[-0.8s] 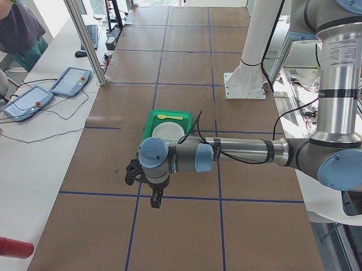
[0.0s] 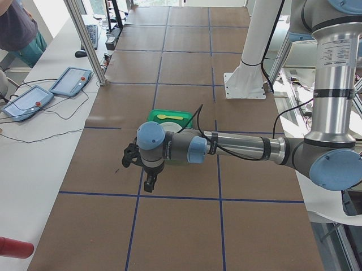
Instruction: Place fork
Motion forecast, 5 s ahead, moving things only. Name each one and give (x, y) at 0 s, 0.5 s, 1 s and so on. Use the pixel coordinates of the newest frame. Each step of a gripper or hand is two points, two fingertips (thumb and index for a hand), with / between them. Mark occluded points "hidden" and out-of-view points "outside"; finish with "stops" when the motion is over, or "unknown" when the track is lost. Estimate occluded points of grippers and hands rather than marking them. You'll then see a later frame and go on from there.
pale green plastic fork: hidden hidden (169, 141) (169, 141) (169, 141) (169, 140) (169, 139) (169, 137) (167, 144) (165, 152) (165, 154)
black robot gripper: (148, 192)/(149, 189) (154, 161)/(155, 158) (159, 141)/(160, 139) (164, 143)/(165, 139) (167, 143)/(168, 140) (167, 142)/(168, 140) (168, 141)/(168, 139) (168, 140)/(169, 137) (166, 146)/(167, 144) (164, 154)/(165, 152) (162, 156)/(163, 153)
person's hand: outside outside (32, 6)/(34, 10) outside outside (47, 32)/(50, 39) (43, 41)/(43, 47) (38, 50)/(36, 55) (37, 52)/(34, 56) stops

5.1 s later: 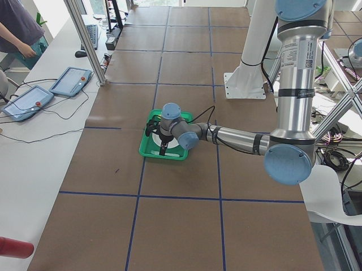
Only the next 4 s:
black robot gripper: (162, 156)/(162, 152) (156, 170)/(157, 167) (151, 184)/(152, 181) (149, 197)/(150, 193) (162, 206)/(163, 202) (164, 208)/(165, 204) stops

